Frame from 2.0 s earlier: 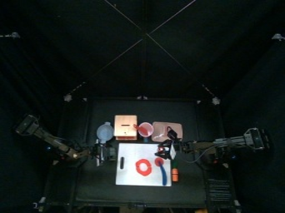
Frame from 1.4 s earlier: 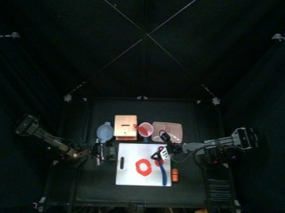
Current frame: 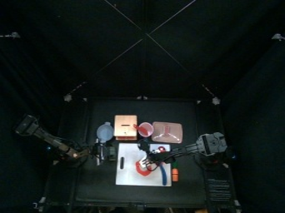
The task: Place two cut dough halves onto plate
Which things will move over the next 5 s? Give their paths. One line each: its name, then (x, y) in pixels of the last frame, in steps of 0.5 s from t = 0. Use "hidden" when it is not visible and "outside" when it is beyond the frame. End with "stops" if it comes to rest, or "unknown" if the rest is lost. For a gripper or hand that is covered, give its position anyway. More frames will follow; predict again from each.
red dough half: (143, 163) (143, 163) (143, 163) (143, 163) (143, 163) (145, 159) (149, 154) (158, 141) (165, 131) stops
robot's right gripper: (147, 160) (146, 160) (145, 161) (144, 160) (144, 160) (144, 161) (147, 155) (157, 140) (163, 127) (166, 126) (167, 127)

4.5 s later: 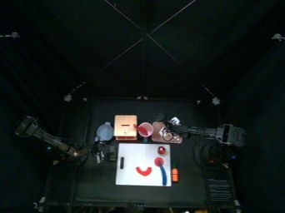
robot's right gripper: (166, 126) (167, 127) (167, 126) (169, 126) (166, 128) (155, 149) (146, 173) (143, 175) (142, 172) (142, 173) (143, 170)

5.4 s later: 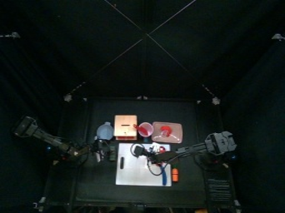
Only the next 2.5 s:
red dough half: (153, 157) (157, 149) (161, 142) (164, 136) stops
robot's right gripper: (148, 156) (162, 135) (163, 132) (165, 133) (166, 134) (166, 142)

